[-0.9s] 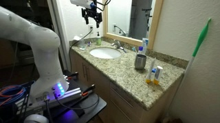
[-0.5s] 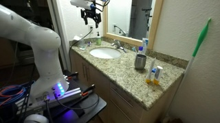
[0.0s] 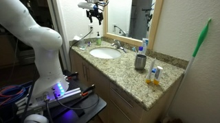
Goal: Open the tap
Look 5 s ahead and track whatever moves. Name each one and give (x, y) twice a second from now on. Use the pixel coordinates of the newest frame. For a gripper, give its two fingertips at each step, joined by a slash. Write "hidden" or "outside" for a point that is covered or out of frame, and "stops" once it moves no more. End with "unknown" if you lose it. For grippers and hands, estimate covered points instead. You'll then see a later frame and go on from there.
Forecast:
gripper: (100, 24)/(92, 23) (102, 24)/(94, 23) (104, 30)/(98, 28) (108, 28)/(102, 26) (109, 34)/(104, 33) (116, 37)/(110, 36) (115, 38)/(110, 37) (116, 42)/(112, 40) (117, 41)/(115, 40) (116, 41)/(115, 40) (118, 37)/(117, 36)

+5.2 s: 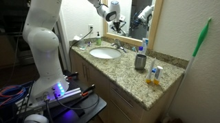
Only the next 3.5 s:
gripper: (118, 32)/(117, 31) (115, 36)/(112, 33) (114, 39)/(110, 36) (116, 40)/(112, 39) (115, 40)/(114, 40) (116, 39)/(115, 38) (117, 38)/(116, 37) (119, 30)/(116, 27)

